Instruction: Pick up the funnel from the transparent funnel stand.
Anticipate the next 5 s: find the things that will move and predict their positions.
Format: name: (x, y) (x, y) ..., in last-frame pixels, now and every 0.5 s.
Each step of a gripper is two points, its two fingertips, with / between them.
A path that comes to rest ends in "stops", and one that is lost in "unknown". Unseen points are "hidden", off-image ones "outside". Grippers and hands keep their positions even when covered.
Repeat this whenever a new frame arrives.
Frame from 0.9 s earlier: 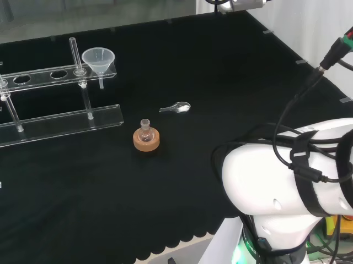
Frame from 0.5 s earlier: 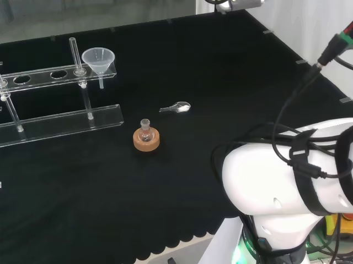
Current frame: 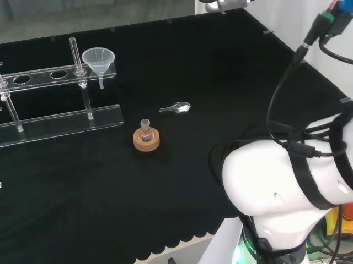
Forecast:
robot gripper: outside outside outside (80, 5)/(89, 3) (74, 12)/(83, 9) (71, 21)/(80, 18) (68, 40)/(78, 35) (68, 53)/(78, 47) (71, 57)/(81, 51) (72, 58)/(83, 52) (78, 63)/(87, 56)

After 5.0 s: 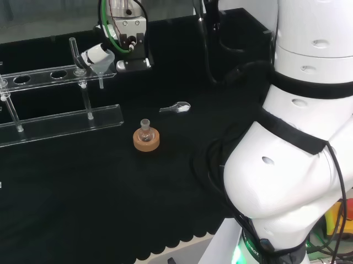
translucent plastic funnel: (99, 62) (99, 62) (99, 62) (99, 62) (99, 62) (99, 62) (99, 62) (99, 60) (97, 55) (98, 48) (103, 37)
robot gripper: (78, 63)/(87, 56) (76, 61)/(86, 54) (78, 65)/(88, 57) (79, 66)/(88, 57) (79, 68)/(88, 58) (80, 70)/(89, 60) (82, 70)/(91, 61) (83, 70)/(91, 60) (82, 66)/(91, 57) (83, 61)/(92, 51) (89, 50)/(98, 40)

